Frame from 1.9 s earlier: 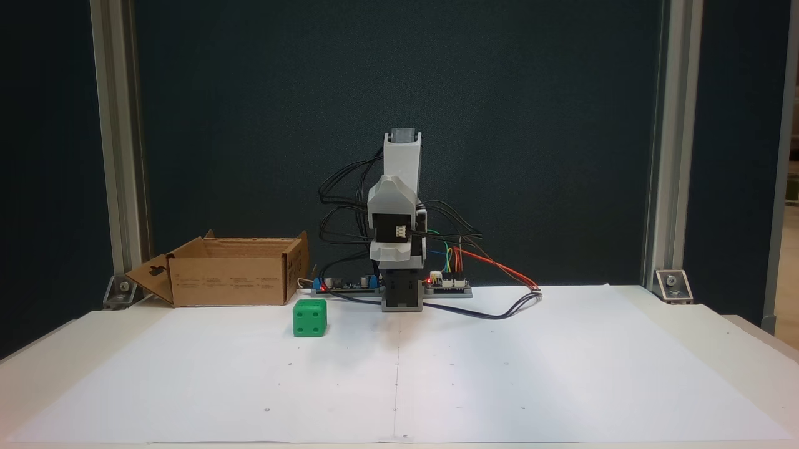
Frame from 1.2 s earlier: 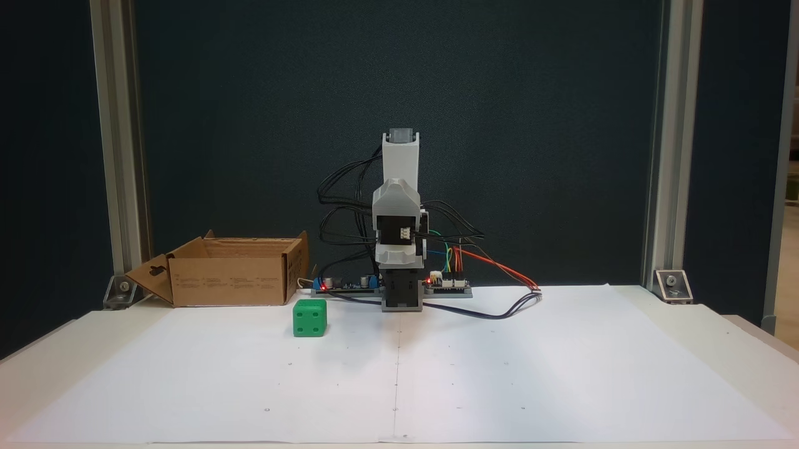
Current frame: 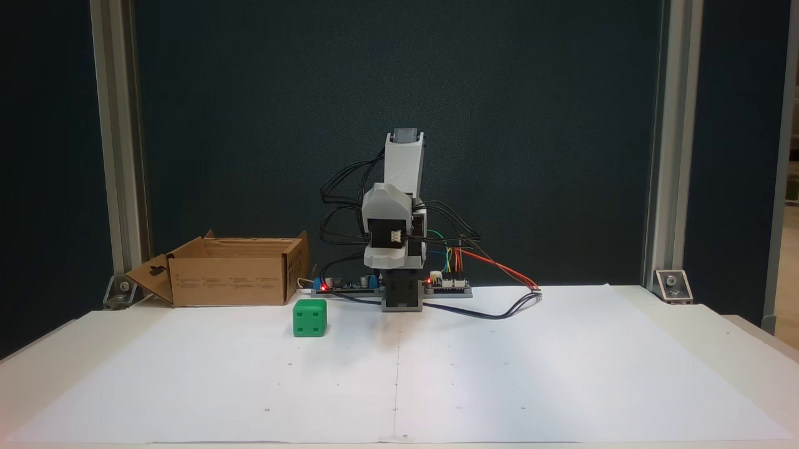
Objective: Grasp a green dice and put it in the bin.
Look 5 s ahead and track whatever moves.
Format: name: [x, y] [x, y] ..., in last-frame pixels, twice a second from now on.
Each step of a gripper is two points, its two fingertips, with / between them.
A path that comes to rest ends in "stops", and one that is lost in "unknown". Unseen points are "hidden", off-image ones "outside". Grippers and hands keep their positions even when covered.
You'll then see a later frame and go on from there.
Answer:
grey robot gripper: [380, 185]/[381, 254] [380, 188]/[381, 257] [373, 197]/[378, 258] [363, 207]/[372, 257] [341, 221]/[352, 242] [321, 229]/[333, 232] [308, 233]/[326, 234] [315, 252]/[326, 249] [313, 277]/[325, 272] [307, 295]/[319, 286] [303, 298]/[317, 290]

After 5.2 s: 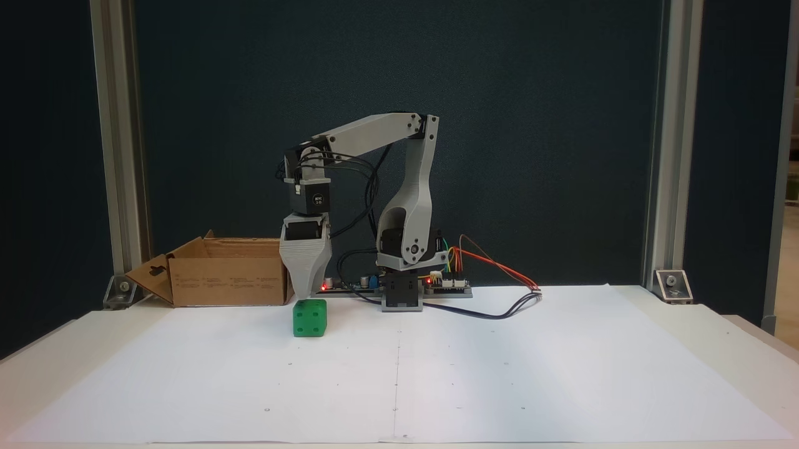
green dice: [310, 318] [310, 318] [310, 318] [310, 318] [310, 317] [311, 316] [307, 285] [297, 210] [263, 181] [241, 208] hidden
grey robot gripper: [302, 299]/[316, 292] [301, 313]/[316, 302] [302, 321]/[317, 308] [299, 328]/[314, 313] [300, 331]/[313, 315] [304, 333]/[315, 317] [302, 303]/[313, 290] [290, 223]/[307, 218] [238, 186]/[278, 193] [221, 211]/[258, 219] [204, 185]/[241, 207]

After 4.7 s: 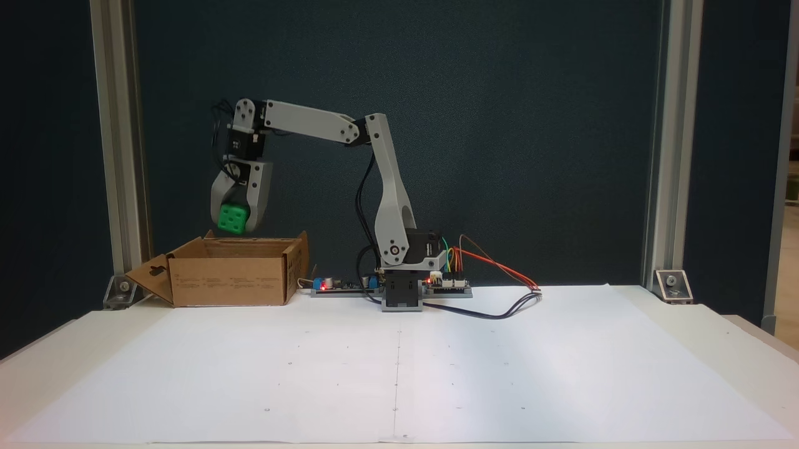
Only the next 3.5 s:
grey robot gripper: [215, 221]/[250, 229] [197, 162]/[235, 192] [178, 102]/[220, 155] [324, 168]/[337, 219] [401, 215]/[400, 273] [394, 271]/[394, 309] [392, 226]/[393, 276] [391, 175]/[392, 244]

